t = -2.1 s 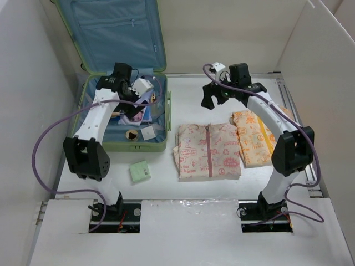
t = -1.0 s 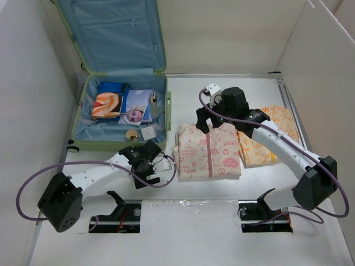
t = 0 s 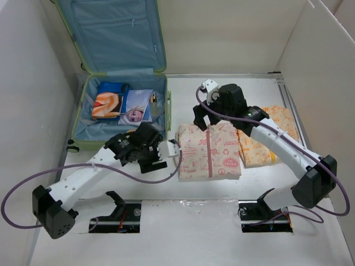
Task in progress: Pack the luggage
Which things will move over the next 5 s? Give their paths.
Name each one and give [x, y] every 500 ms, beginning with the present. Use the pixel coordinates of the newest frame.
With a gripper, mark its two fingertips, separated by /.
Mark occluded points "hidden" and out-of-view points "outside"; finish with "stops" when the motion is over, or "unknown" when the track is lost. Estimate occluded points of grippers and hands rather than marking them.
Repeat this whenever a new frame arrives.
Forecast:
small mint green box: hidden [135, 123] [104, 129] [103, 131] [105, 133] [105, 133] [105, 134] [105, 134] [105, 134] [102, 134] [100, 134]
robot's left gripper: [149, 150]/[152, 167] [140, 122]/[152, 132] [94, 129]/[109, 130] [102, 134]/[116, 135] [95, 130]/[114, 132] [86, 106]/[108, 110] [159, 87]/[174, 105] [181, 120]/[197, 132] [177, 134]/[195, 140] [173, 138]/[191, 140] [171, 143]/[189, 145]
robot's right gripper: [194, 122]/[208, 110] [196, 110]/[210, 101] [198, 93]/[212, 88] [196, 95]/[210, 92] [206, 92]/[221, 89] [228, 88]/[247, 85] [232, 101]/[251, 100] [226, 128]/[242, 129] [224, 137]/[236, 138] [219, 141]/[235, 143] [220, 140]/[236, 141]

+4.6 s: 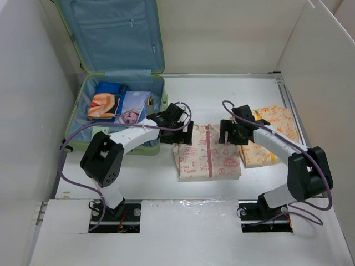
pink patterned folded garment: [208, 151] [208, 151] [208, 149] [203, 138] [181, 123] [139, 119] [114, 107] [111, 104] [108, 104] stops
orange patterned folded garment: [266, 137] [266, 137] [266, 137] [266, 137] [266, 137] [266, 137] [266, 137] [266, 137] [266, 137] [240, 132] [232, 131]
robot's left gripper: [172, 142]/[191, 144] [171, 147]/[190, 149] [183, 148]/[191, 148] [191, 137]/[192, 137] [176, 110]/[177, 111] [116, 104]/[118, 105] [87, 102]/[89, 103] [90, 105]/[92, 105] [78, 89]/[99, 92] [104, 69]/[126, 76] [167, 101]/[181, 112]
robot's right gripper: [220, 142]/[235, 143] [220, 139]/[236, 140] [222, 149]/[231, 150] [224, 140]/[236, 141] [226, 111]/[239, 110] [221, 106]/[234, 105] [221, 105]/[234, 104] [234, 102]/[249, 102] [237, 125]/[255, 127] [222, 127]/[222, 127] [199, 115]/[214, 118]

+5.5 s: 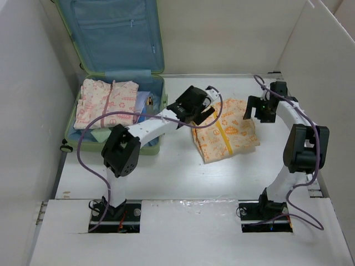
green hard-shell suitcase: [115, 81] [115, 81] [115, 81] [115, 81] [115, 81] [115, 81] [115, 81] [115, 81] [115, 81] [115, 81] [150, 80]
pink patterned folded garment: [107, 104] [107, 104] [107, 104] [107, 104] [107, 104] [107, 104] [107, 104] [107, 104] [108, 104] [109, 104] [141, 103]
orange patterned folded garment: [225, 130] [225, 130] [225, 130] [230, 131] [212, 121] [168, 106] [139, 106] [125, 115] [121, 114] [120, 114] [152, 113]
robot's left gripper: [184, 100]/[198, 114] [190, 120]/[206, 127] [186, 136]/[202, 135] [207, 137]/[211, 136] [198, 115]/[199, 115] [157, 98]/[158, 99] [99, 105]/[100, 106] [85, 103]/[103, 109] [60, 108]/[82, 105] [76, 115]/[79, 115] [102, 114]/[105, 115]
robot's right gripper: [244, 118]/[260, 121] [242, 124]/[258, 126] [241, 131]/[256, 133] [240, 131]/[253, 134] [246, 125]/[261, 128] [243, 112]/[257, 112] [239, 109]/[252, 110] [224, 112]/[240, 111] [157, 95]/[175, 91] [160, 114]/[167, 112] [186, 113]/[193, 114]

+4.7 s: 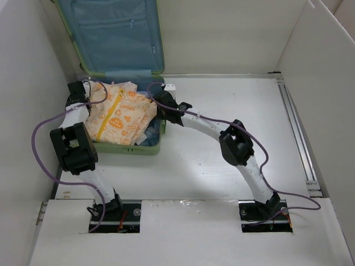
green hard-shell suitcase: [115, 81] [176, 79] [195, 78] stops
pink patterned folded garment: [110, 104] [165, 103] [181, 102] stops
orange patterned folded garment: [120, 114] [175, 112] [192, 110] stops
robot's left gripper: [78, 115]/[81, 115] [134, 110]/[139, 113] [141, 62]/[158, 66] [140, 23]/[158, 24] [148, 20]/[152, 20] [151, 28]/[152, 29] [151, 31]/[163, 35] [155, 38]/[156, 38] [158, 38]/[159, 40] [140, 16]/[157, 21] [152, 38]/[153, 38]
robot's right gripper: [162, 114]/[169, 113] [218, 111]/[224, 112] [229, 111]/[243, 111] [224, 89]/[240, 87] [224, 81]/[240, 78] [232, 76]/[250, 72] [234, 80]/[252, 75] [233, 78]/[251, 74] [242, 79]/[262, 75] [243, 79]/[263, 76] [240, 69]/[261, 65]

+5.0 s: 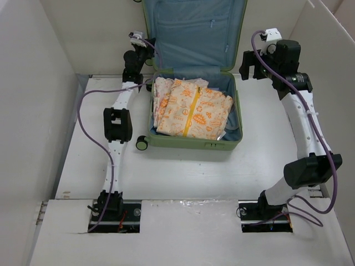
green hard-shell suitcase: [195, 78] [198, 80] [205, 105] [209, 116] [209, 116] [209, 116] [208, 116] [207, 113] [202, 104] [198, 98] [197, 93]
pink patterned folded garment: [181, 102] [183, 110] [186, 118] [187, 125] [187, 125] [187, 125] [187, 125] [187, 124] [187, 117] [190, 112] [195, 110]
orange patterned folded garment: [194, 110] [199, 117] [201, 122] [205, 126] [205, 126] [205, 126] [205, 125] [205, 122] [201, 113] [199, 107] [200, 104]
robot's left gripper: [152, 38]/[153, 38] [150, 49]/[152, 50] [155, 83]/[158, 90] [169, 150]/[156, 165] [158, 100]/[167, 122] [134, 78]/[146, 97] [143, 80]/[152, 100] [139, 84]/[150, 102] [139, 89]/[148, 99] [145, 109]/[152, 121] [161, 122]/[167, 131]
robot's right gripper: [240, 69]/[261, 65] [247, 78]/[269, 74] [263, 82]/[288, 80] [266, 97]/[290, 99] [268, 117]/[288, 124] [264, 130]/[281, 139] [258, 136]/[273, 146] [257, 128]/[272, 137] [254, 100]/[269, 105] [233, 73]/[249, 74] [228, 85]/[246, 83]

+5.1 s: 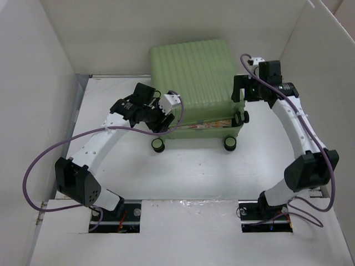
green hard-shell suitcase: [196, 92] [196, 92] [198, 93] [198, 97] [197, 99] [197, 99] [198, 98] [191, 99] [164, 105] [150, 111] [145, 115]
pink patterned folded garment: [196, 110] [196, 110] [196, 110] hidden hidden hidden hidden [195, 117] [182, 118] hidden hidden
orange patterned folded garment: [200, 103] [200, 103] [200, 103] hidden hidden hidden hidden [195, 108] [177, 109] hidden hidden
robot's left gripper: [161, 122]/[167, 131] [162, 122]/[168, 131] [158, 122]/[164, 131] [165, 129]/[169, 141] [165, 119]/[158, 140] [186, 125]/[171, 138] [189, 134]/[182, 139] [191, 132]/[185, 140] [194, 141]/[191, 152] [195, 149]/[194, 159] [198, 142]/[197, 152]
robot's right gripper: [233, 97]/[251, 96] [231, 120]/[245, 118] [239, 115]/[250, 113] [242, 124]/[252, 124] [244, 123]/[254, 122] [244, 122]/[254, 121] [246, 121]/[255, 120] [239, 113]/[251, 112] [212, 90]/[223, 84] [197, 93]/[207, 85] [216, 97]/[230, 92]

